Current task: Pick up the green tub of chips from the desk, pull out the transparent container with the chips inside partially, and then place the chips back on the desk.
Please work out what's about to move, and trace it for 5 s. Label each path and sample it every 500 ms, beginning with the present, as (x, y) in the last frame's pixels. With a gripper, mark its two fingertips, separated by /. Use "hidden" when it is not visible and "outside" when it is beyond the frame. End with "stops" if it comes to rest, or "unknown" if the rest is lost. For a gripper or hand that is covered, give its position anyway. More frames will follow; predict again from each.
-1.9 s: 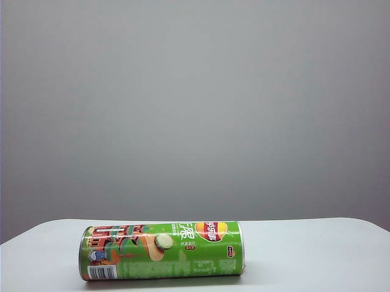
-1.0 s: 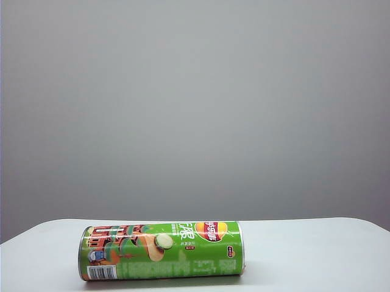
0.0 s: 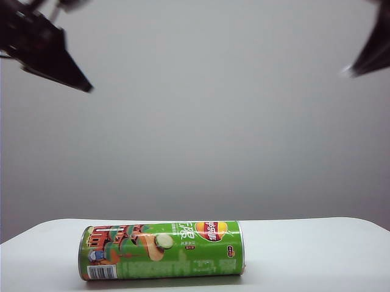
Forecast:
green tub of chips: (161, 251) (161, 251) (161, 251) (161, 251) (161, 254) (162, 250) (165, 227) (168, 198) (158, 142) (170, 125) (175, 121)
robot's left gripper: (89, 90)/(92, 90) (130, 165)/(132, 173) (129, 193)/(131, 207) (134, 201)/(132, 227) (141, 239)/(139, 263) (141, 246)/(138, 280) (146, 254)/(144, 272) (148, 219)/(144, 235) (142, 158)/(139, 167) (157, 145)/(150, 151) (155, 143)/(150, 150)
robot's right gripper: (348, 73)/(350, 74) (308, 140)/(308, 140) (338, 174)/(339, 175) (338, 175)/(338, 176) (337, 173)/(337, 174) (337, 173)/(337, 174) (337, 173)/(337, 174) (330, 163)/(331, 164) (273, 121)/(273, 124) (254, 103)/(254, 116) (256, 94)/(257, 110)

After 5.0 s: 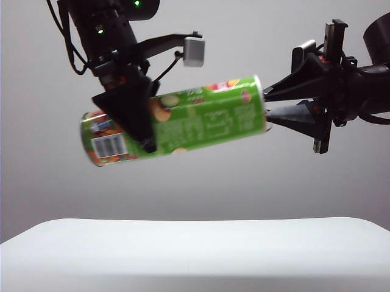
green tub of chips: (175, 121) (161, 132) (165, 129) (180, 125) (181, 125) (183, 125) (156, 134) (142, 138) (158, 130) (169, 211) (173, 252)
robot's left gripper: (155, 143)/(149, 150) (142, 152)/(135, 159) (150, 147)/(145, 155) (167, 144)/(163, 151) (168, 143)/(165, 150) (161, 145)/(158, 153) (145, 148)/(142, 153) (122, 156)/(118, 160) (143, 148)/(140, 154) (154, 142)/(151, 151) (152, 141)/(151, 152)
robot's right gripper: (257, 94)/(257, 110) (266, 90)/(266, 111) (263, 93)/(263, 114) (253, 95)/(254, 114) (250, 104)/(250, 104) (254, 104)/(254, 106) (269, 101)/(269, 104) (280, 99)/(280, 108) (280, 99)/(280, 108) (280, 99)/(280, 108) (280, 104)/(281, 112)

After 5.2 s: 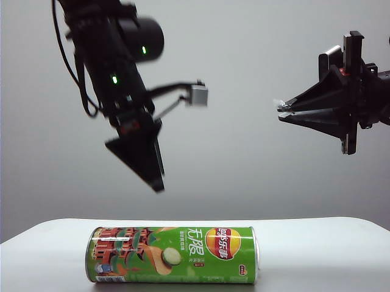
green tub of chips: (172, 255) (174, 249) (173, 252) (173, 253) (172, 240) (170, 217) (166, 172) (180, 153) (191, 151) (188, 151) (177, 153)
robot's left gripper: (162, 175)/(160, 190) (174, 215)/(174, 239) (159, 247)/(155, 277) (152, 256)/(146, 284) (149, 259)/(145, 279) (148, 239)/(142, 258) (145, 172)/(141, 187) (157, 169)/(155, 181) (171, 170)/(169, 180) (171, 169)/(170, 180) (157, 170)/(155, 180)
robot's right gripper: (281, 107)/(282, 116) (281, 108)/(282, 116) (282, 116)/(283, 124) (282, 118)/(283, 125) (282, 120)/(283, 128) (282, 122)/(284, 129) (283, 127)/(285, 137) (264, 120)/(266, 131) (263, 119)/(264, 131) (264, 123)/(264, 125) (273, 123)/(273, 125)

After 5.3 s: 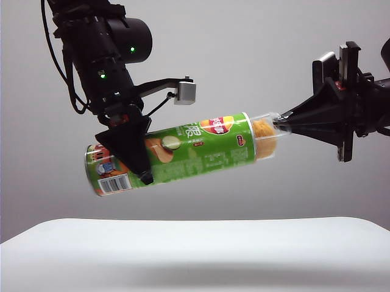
green tub of chips: (171, 155) (157, 160) (155, 161) (160, 158) (133, 160) (128, 211) (117, 245) (121, 253) stops
transparent container with chips: (202, 148) (210, 151) (213, 151) (213, 148) (179, 150) (179, 204) (173, 240) (176, 245) stops
robot's left gripper: (145, 173)/(143, 182) (135, 178)/(132, 186) (138, 178)/(136, 185) (140, 175)/(140, 182) (116, 177)/(119, 180) (107, 230)/(110, 233) (92, 262)/(95, 268) (97, 273)/(103, 283) (101, 259)/(115, 269) (105, 203)/(118, 215) (58, 84)/(80, 91)
robot's right gripper: (280, 123)/(281, 125) (288, 125)/(288, 127) (287, 125)/(287, 127) (286, 87)/(294, 126) (316, 91)/(340, 114) (322, 71)/(349, 98) (323, 73)/(349, 102) (323, 74)/(349, 101) (323, 74)/(349, 102) (322, 71)/(347, 100) (318, 65)/(346, 100)

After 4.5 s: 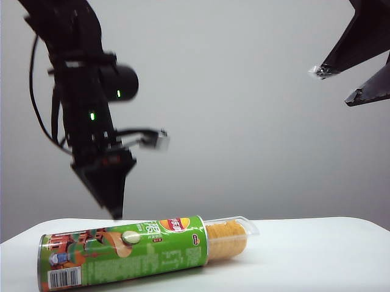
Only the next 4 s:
robot's left gripper: (105, 207)/(118, 219) (59, 86)/(81, 93) outside outside outside outside outside outside outside
robot's right gripper: (322, 72)/(347, 100) (318, 65)/(346, 100) (377, 9)/outside outside outside outside outside outside outside

